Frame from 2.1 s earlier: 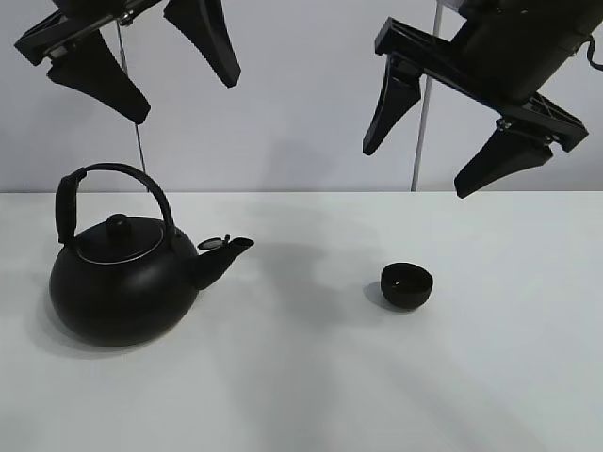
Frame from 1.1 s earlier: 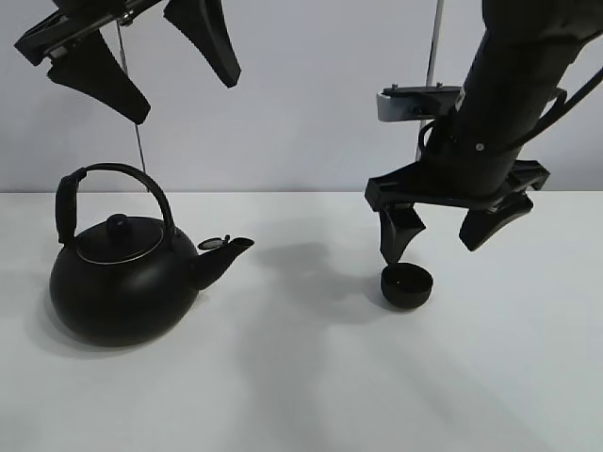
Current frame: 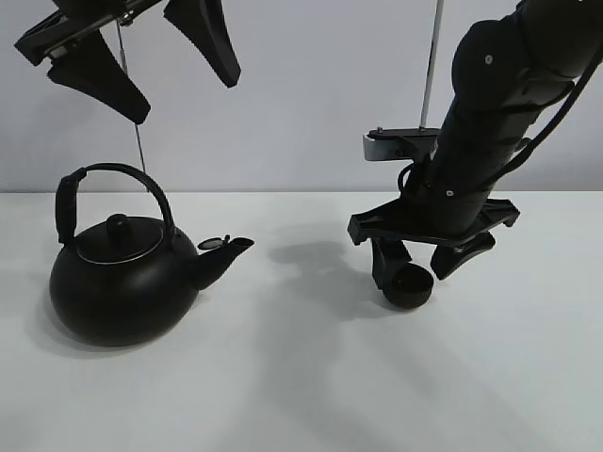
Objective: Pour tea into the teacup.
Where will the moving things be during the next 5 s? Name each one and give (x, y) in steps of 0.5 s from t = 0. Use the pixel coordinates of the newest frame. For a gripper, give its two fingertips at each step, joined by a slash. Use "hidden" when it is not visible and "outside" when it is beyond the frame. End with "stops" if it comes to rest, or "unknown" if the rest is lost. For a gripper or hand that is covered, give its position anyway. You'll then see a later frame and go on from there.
small black teacup: (407, 285) (408, 285) (408, 285) (405, 265) (377, 244) (339, 259) (327, 275) (315, 291) (308, 300) stops
right gripper: (382, 288)/(439, 279) (382, 292)/(436, 284) (382, 302)/(433, 297) (379, 281)/(430, 276) (351, 262)/(401, 253) (312, 280)/(362, 265) (301, 297)/(350, 281) (290, 314)/(339, 297) (283, 325)/(341, 303) (293, 295)/(362, 275) (326, 241)/(407, 230)

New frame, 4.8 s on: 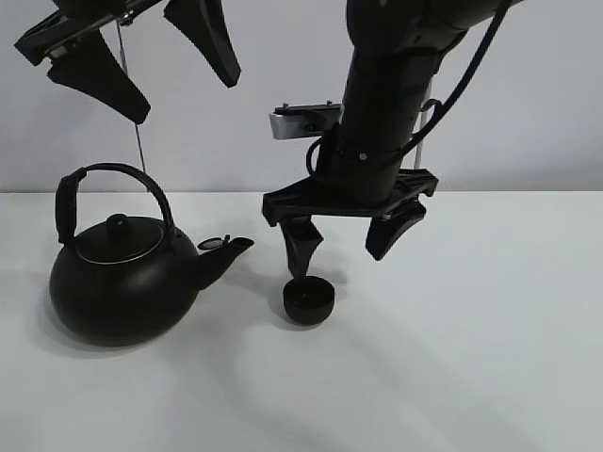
left gripper: (142, 121)/(233, 85) (142, 121)/(233, 85) (142, 121)/(233, 85) (142, 121)/(233, 85) (142, 121)/(233, 85) (142, 121)/(233, 85) (142, 121)/(233, 85) (142, 121)/(233, 85) (142, 121)/(233, 85) (142, 116)/(232, 81) (102, 46)/(182, 37)
right gripper: (299, 277)/(375, 259) (368, 188)/(454, 186) (435, 121)/(530, 131) (448, 116)/(545, 128) (445, 115)/(542, 129) (442, 114)/(540, 130) (442, 114)/(539, 130) (442, 114)/(539, 130) (439, 109)/(535, 125) (432, 97)/(525, 115) (418, 65)/(505, 85)

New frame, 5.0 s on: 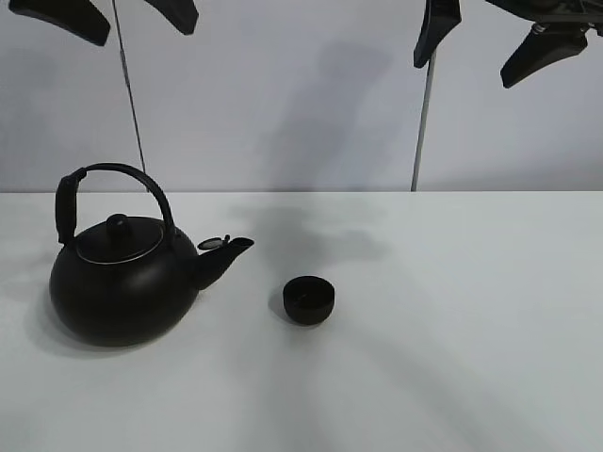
black teapot with arched handle: (130, 269) (130, 269) (130, 269) (130, 269) (130, 269) (130, 269) (129, 269) (128, 269) (139, 263) (165, 244) (189, 228)
left gripper: (104, 42)/(190, 33) (85, 91)/(91, 83) (83, 145)/(34, 132) (95, 203)/(11, 179) (96, 221)/(12, 196) (95, 224)/(23, 201) (94, 215)/(41, 198) (92, 206)/(59, 194) (106, 195)/(84, 184) (139, 173)/(119, 161) (171, 155)/(153, 143)
right gripper: (418, 67)/(506, 87) (412, 45)/(497, 67) (409, 36)/(492, 58) stops

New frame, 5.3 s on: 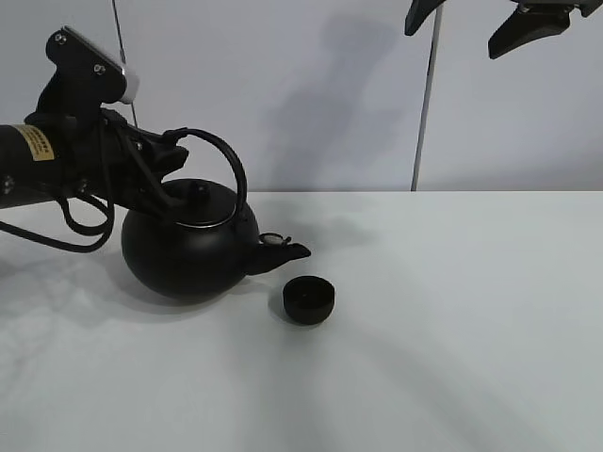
black teapot with arched handle: (197, 230) (196, 233) (196, 235) (195, 238) (194, 238) (189, 238) (179, 237) (172, 251) (171, 259) (174, 262) (174, 266)
left gripper: (186, 156)/(169, 143) (187, 158)/(171, 145) (189, 161)/(173, 147) (191, 163)/(175, 149) (191, 163)/(175, 149) (177, 164)/(160, 151) (150, 167)/(130, 155) (139, 181)/(118, 170) (138, 189)/(116, 178) (146, 185)/(120, 174) (158, 178)/(124, 168)

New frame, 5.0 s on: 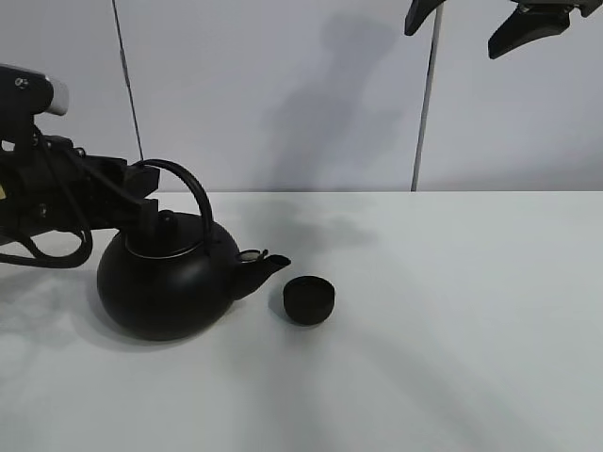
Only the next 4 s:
left gripper: (156, 178)/(124, 168) (175, 181)/(119, 167) (147, 169)/(76, 153) (106, 147)/(50, 106) (110, 135)/(97, 96) (126, 125)/(163, 98) (141, 116)/(228, 99) (143, 119)/(232, 99) (137, 149)/(226, 131)
right gripper: (408, 35)/(492, 57) (408, 35)/(492, 57) (408, 35)/(492, 57) (408, 35)/(492, 57) (404, 43)/(489, 69) (399, 52)/(485, 83) (395, 62)/(481, 98) (393, 105)/(484, 141) (371, 151)/(462, 184)

